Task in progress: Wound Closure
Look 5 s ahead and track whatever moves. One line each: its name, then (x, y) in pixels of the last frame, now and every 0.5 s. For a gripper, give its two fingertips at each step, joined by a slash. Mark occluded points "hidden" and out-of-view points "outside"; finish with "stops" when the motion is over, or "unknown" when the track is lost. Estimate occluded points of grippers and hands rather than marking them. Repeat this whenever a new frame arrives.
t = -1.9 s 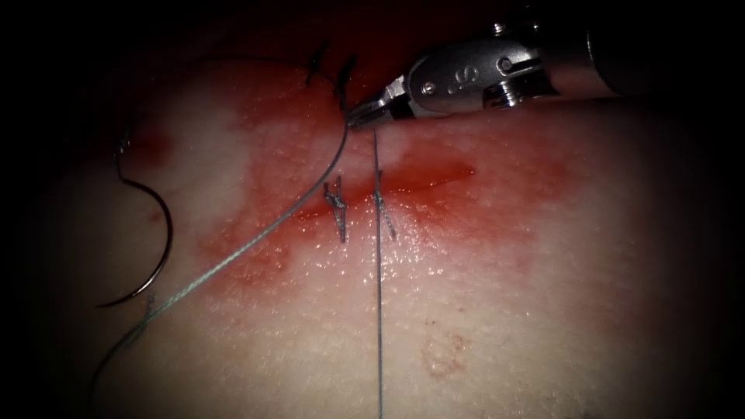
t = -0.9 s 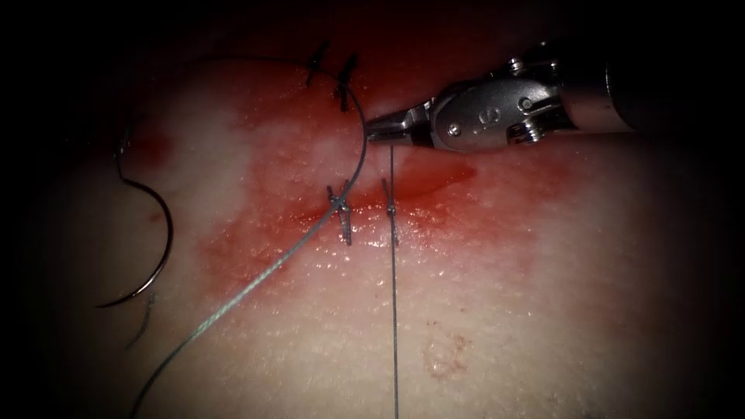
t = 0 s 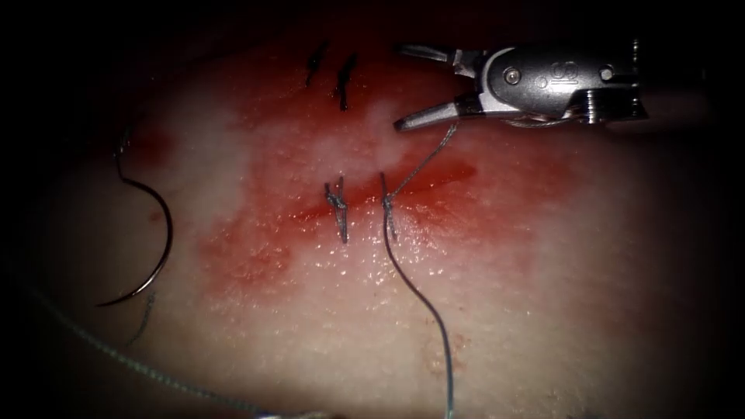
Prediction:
green suture thread: (349, 349) (391, 223) (427, 145) (460, 99) (429, 134) (377, 163) (348, 173) (324, 178) (314, 180) stops
short suture tail piece: (432, 155) (439, 146) (441, 144) (439, 147) (442, 147) (440, 151) (443, 150) (447, 149) (443, 150) (420, 150) (403, 142)
left gripper: outside (435, 197)/(434, 215) (420, 153)/(419, 169) (395, 79)/(395, 93) (393, 133)/(393, 146) (393, 172)/(394, 184) (405, 181)/(406, 195) (420, 184)/(421, 198) (428, 189)/(429, 203) (426, 196)/(427, 210) (412, 199)/(413, 212)
right gripper: (399, 49)/(395, 126) (395, 135)/(394, 166) (379, 176)/(379, 188) (356, 186)/(355, 199) (365, 144)/(361, 156) (370, 108)/(363, 118) (403, 119)/(383, 129) (442, 142)/(408, 152) (448, 144)/(411, 149) (421, 144)/(383, 150) (401, 143)/(374, 149)

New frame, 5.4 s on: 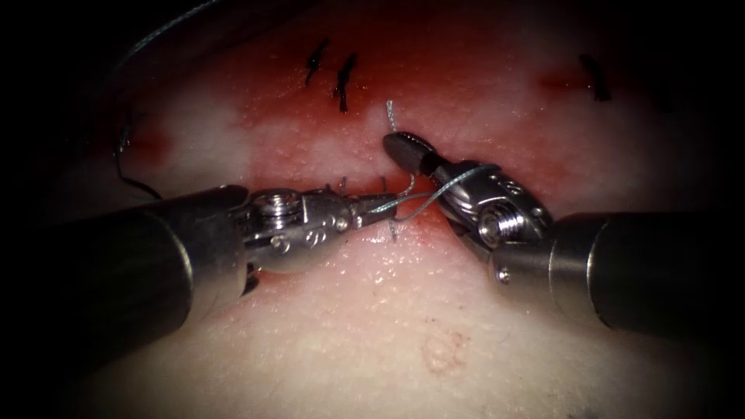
green suture thread: (320, 180) (350, 168) (365, 137) (373, 123) (381, 132) (387, 127) (373, 132) (368, 136) (379, 148) (383, 153) (386, 158)
short suture tail piece: (396, 132) (386, 146) (389, 193) (403, 232) (397, 252) (396, 243) (371, 254) (363, 257) (405, 272) (417, 275) (418, 275)
left gripper: (396, 198)/(397, 211) (362, 134)/(362, 146) (337, 51)/(337, 63) outside outside outside outside outside outside outside outside
right gripper: (392, 135)/(384, 141) (385, 150)/(377, 157) (391, 197)/(385, 210) (408, 232)/(402, 244) (400, 251)/(397, 264) (398, 241)/(396, 252) (371, 251)/(369, 264) (364, 255)/(360, 268) (378, 242)/(359, 301) (404, 208)/(369, 277) (395, 178)/(359, 236)

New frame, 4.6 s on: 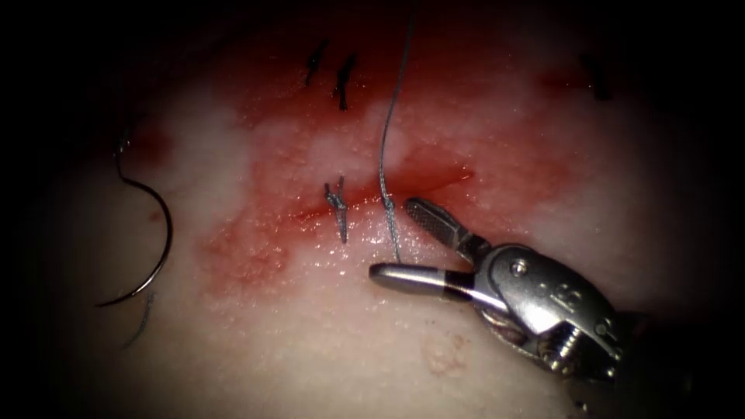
green suture thread: (383, 154) (387, 158) (387, 159) (386, 159) (439, 120) (505, 72) (568, 26) (467, 143) (319, 202) (340, 243) (353, 259)
left gripper: outside outside outside outside outside outside (495, 6)/(492, 15) (477, 92)/(481, 132) (316, 75)/(355, 241) (227, 246)/(248, 403) outside
right gripper: (407, 204)/(370, 272) (393, 175)/(358, 231) (366, 155)/(333, 209) (341, 138)/(308, 193) (369, 174)/(341, 225) (410, 224)/(389, 269) (436, 270)/(423, 313) (424, 257)/(400, 340) (438, 298)/(418, 385) (505, 292)/(485, 383) outside

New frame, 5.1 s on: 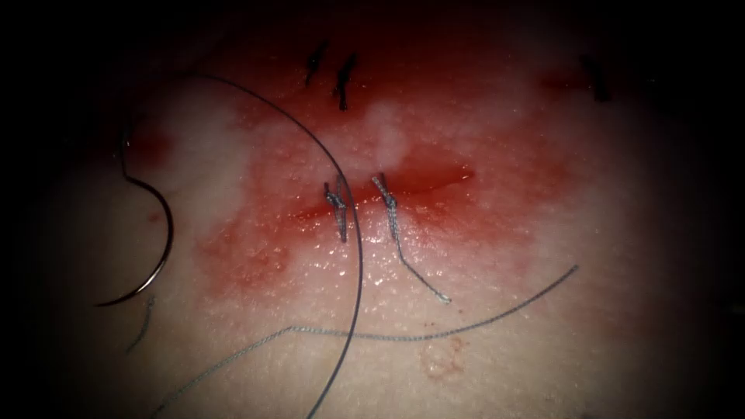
short suture tail piece: (419, 275) (419, 275) (419, 275) (419, 275) (419, 275) (419, 275) (401, 268) (382, 262) (370, 241) (379, 237) (385, 239)
left gripper: outside outside (525, 310)/(512, 417) (462, 107)/(511, 239) (432, 204)/(445, 285) (440, 250)/(439, 311) (432, 263)/(431, 301) (424, 276)/(424, 292) (403, 247)/(403, 260) (406, 237)/(407, 251) (419, 240)/(422, 254)
right gripper: outside (638, 203)/(611, 287) (555, 222)/(532, 306) (560, 222)/(536, 305) (577, 220)/(553, 303) (579, 220)/(555, 303) (573, 217)/(550, 300) (567, 215)/(546, 297) (505, 187)/(497, 266) (416, 189)/(418, 261) (361, 190)/(368, 260)

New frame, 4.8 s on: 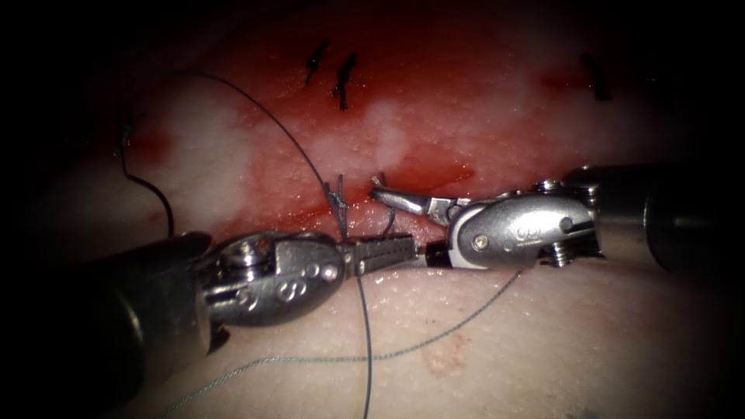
green suture thread: (356, 268) (358, 268) (364, 264) (374, 257) (375, 250) (373, 241) stops
short suture tail piece: (385, 239) hidden hidden (396, 280) hidden hidden hidden hidden hidden (120, 219) (120, 219)
left gripper: (412, 239)/(414, 253) (430, 242)/(433, 257) (437, 250)/(438, 264) (440, 280)/(442, 295) (301, 234)/(305, 249) (126, 168)/(131, 182) (135, 170)/(139, 182) (137, 193)/(143, 212) (115, 214)/(123, 241) (101, 236)/(111, 271) (117, 250)/(127, 292)
right gripper: (372, 192)/(380, 263) (343, 188)/(350, 256) (326, 193)/(327, 220) (346, 182)/(338, 242) (404, 173)/(390, 248) (470, 166)/(452, 246) (492, 165)/(473, 246) (491, 168)/(472, 250) (490, 173)/(470, 255) (488, 176)/(469, 259) (484, 178)/(464, 260)

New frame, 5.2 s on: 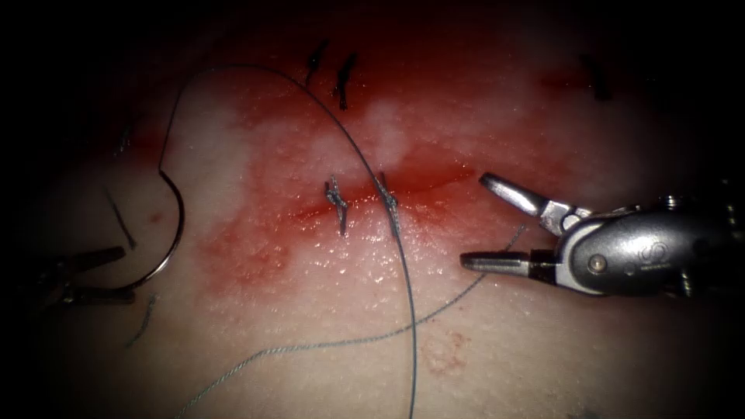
curved suture needle: (162, 244) (164, 222) (319, 194) (474, 165) (455, 187) (453, 198) (468, 198) (487, 194) (494, 198) (479, 206) (477, 211)
green suture thread: (372, 239) (356, 250) (367, 233) (377, 215) (376, 215) (377, 215) (399, 223) (434, 236) (459, 244) (480, 241) (495, 239)
left gripper: (123, 251)/(134, 298) (135, 269)/(137, 283) (277, 242)/(281, 261) (419, 215)/(425, 239) (407, 236)/(415, 249) (404, 242)/(412, 251) (417, 216)/(425, 252) (438, 177)/(444, 257) (464, 154)/(470, 251) (491, 179)/(498, 233) (499, 209)/(501, 221)
right gripper: (482, 178)/(461, 261) (487, 201)/(469, 289) (498, 173)/(473, 251) (509, 144)/(476, 213) (495, 109)/(431, 166) (479, 98)/(435, 127) (475, 92)/(456, 110) (479, 78)/(467, 103) (477, 74)/(469, 104) (461, 86)/(456, 118) (455, 92)/(451, 126)

